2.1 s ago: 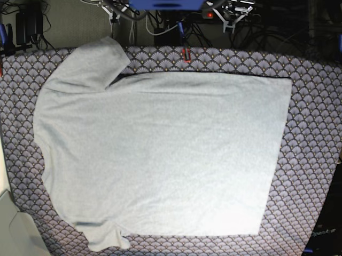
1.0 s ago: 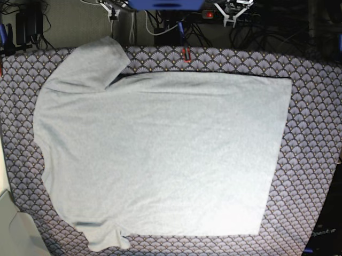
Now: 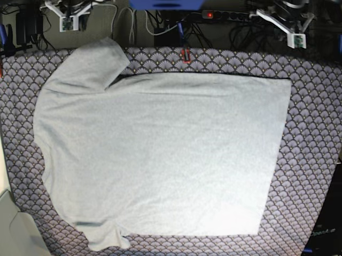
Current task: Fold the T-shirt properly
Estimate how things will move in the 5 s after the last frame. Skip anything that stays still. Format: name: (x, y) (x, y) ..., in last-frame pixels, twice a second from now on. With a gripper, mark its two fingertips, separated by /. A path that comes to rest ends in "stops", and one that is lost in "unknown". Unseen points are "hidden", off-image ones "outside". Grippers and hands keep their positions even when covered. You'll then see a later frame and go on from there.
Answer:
light grey T-shirt: (155, 149) (155, 149) (155, 149) (155, 149) (155, 149) (155, 149) (155, 149) (155, 149) (155, 150) (153, 154) (151, 169)
robot's left gripper: (274, 39)/(274, 39) (306, 86)/(291, 88) (314, 91)/(301, 96) (316, 88)/(304, 93) (316, 87)/(304, 93) (310, 76)/(299, 82) (300, 88)/(289, 95) (290, 85)/(280, 91) (285, 87)/(285, 87) (292, 110)/(291, 111) (288, 141)/(288, 141)
robot's right gripper: (85, 29)/(84, 29) (82, 79)/(66, 78) (62, 81)/(50, 77) (64, 73)/(53, 69) (74, 74)/(64, 71) (71, 73)/(70, 73) (71, 73)/(70, 72) (71, 73)/(70, 72) (71, 73)/(70, 73) (66, 80)/(64, 80) (51, 130)/(50, 130)

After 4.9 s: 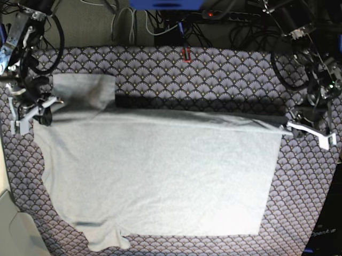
light grey T-shirt: (151, 167) (153, 177) (156, 183) (155, 187) stops
robot's left gripper: (294, 135)/(293, 136) (287, 161)/(286, 161) (286, 183)/(286, 183) (272, 196)/(271, 197) (280, 178)/(270, 182) (270, 165)/(255, 172) (271, 166)/(256, 174) (268, 166)/(253, 174) (260, 169)/(259, 169) (269, 190)/(268, 190) (263, 199)/(262, 200)
robot's right gripper: (50, 121)/(49, 121) (58, 163)/(57, 163) (59, 180)/(58, 180) (63, 184)/(62, 184) (70, 176)/(68, 176) (71, 175)/(70, 175) (71, 173)/(70, 173) (69, 168)/(68, 168) (69, 168)/(67, 168) (66, 178)/(65, 178) (63, 187)/(62, 187)

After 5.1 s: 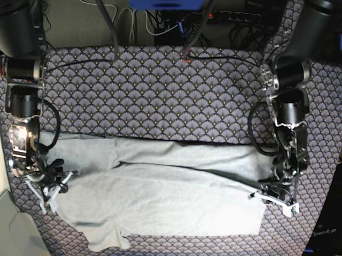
robot's left gripper: (264, 202)/(263, 202) (268, 202)/(267, 203) (276, 193)/(257, 200) (283, 172)/(263, 180) (280, 158)/(261, 166) (284, 150)/(267, 160) (274, 155)/(265, 160) (269, 155)/(268, 156) stops
robot's right gripper: (67, 189)/(65, 189) (65, 187)/(64, 187) (71, 187)/(57, 189) (53, 172)/(39, 172) (56, 157)/(42, 158) (56, 156)/(43, 157) (55, 156)/(42, 157) (45, 158)/(32, 157) (40, 153)/(27, 152) (49, 137)/(36, 136) (44, 138)/(43, 137)

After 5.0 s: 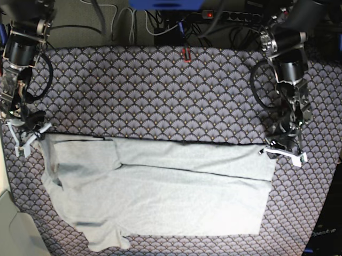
light grey T-shirt: (154, 188) (154, 180) (158, 161) (162, 142) (165, 126) stops
robot's left gripper: (271, 154)/(270, 155) (284, 150)/(283, 150) (299, 123)/(298, 123) (298, 93)/(297, 93) (298, 87)/(297, 87) (306, 82)/(288, 89) (338, 122)/(320, 134) (304, 173)/(283, 183) (289, 165)/(270, 175) stops
robot's right gripper: (44, 138)/(43, 137) (36, 132)/(35, 131) (43, 105)/(42, 105) (45, 78)/(44, 78) (46, 66)/(45, 66) (46, 60)/(34, 61) (27, 125)/(15, 126) (72, 181)/(61, 184) (72, 180)/(61, 180) (70, 168)/(58, 167) (71, 167)/(70, 167)

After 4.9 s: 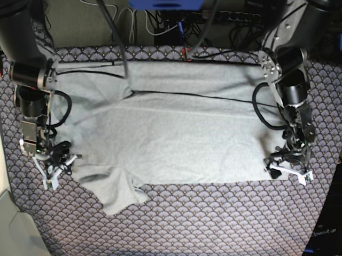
light grey T-shirt: (165, 126) (165, 126) (165, 126) (165, 126) (165, 125) (166, 119) (165, 111) (165, 103) (165, 98) (164, 95) (163, 93)
robot's left gripper: (291, 167)/(271, 177) (299, 169)/(280, 180) (295, 162)/(276, 173) (284, 165)/(283, 166) (293, 173)/(292, 173) (297, 157)/(297, 158) (301, 141)/(300, 141) (311, 127)/(310, 127) (313, 116)/(312, 117) (310, 110)/(310, 110) (311, 102)/(303, 107)
robot's right gripper: (72, 167)/(68, 167) (71, 167)/(70, 167) (72, 167)/(70, 167) (72, 167)/(70, 167) (66, 167)/(65, 167) (58, 157)/(57, 157) (51, 134)/(50, 134) (55, 109)/(53, 109) (52, 93)/(51, 93) (54, 84)/(53, 85) (52, 77)/(51, 77)

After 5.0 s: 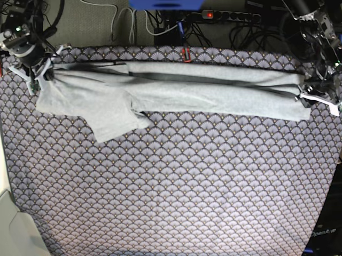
robot's left gripper: (311, 102)/(303, 107) (308, 98)/(300, 103) (309, 104)/(302, 109) (310, 106)/(302, 110) (310, 108)/(302, 113) (314, 106)/(307, 111) (318, 102)/(311, 107) (318, 103)/(311, 108) (318, 103)/(311, 108) (317, 104)/(310, 109) (319, 112)/(311, 118)
robot's right gripper: (52, 77)/(51, 77) (50, 79)/(49, 79) (50, 79)/(49, 80) (47, 79)/(43, 81) (46, 81)/(42, 82) (47, 104)/(46, 105) (80, 117)/(68, 125) (98, 128)/(87, 134) (110, 128)/(100, 133) (96, 135)/(94, 135) (85, 101)/(84, 102)

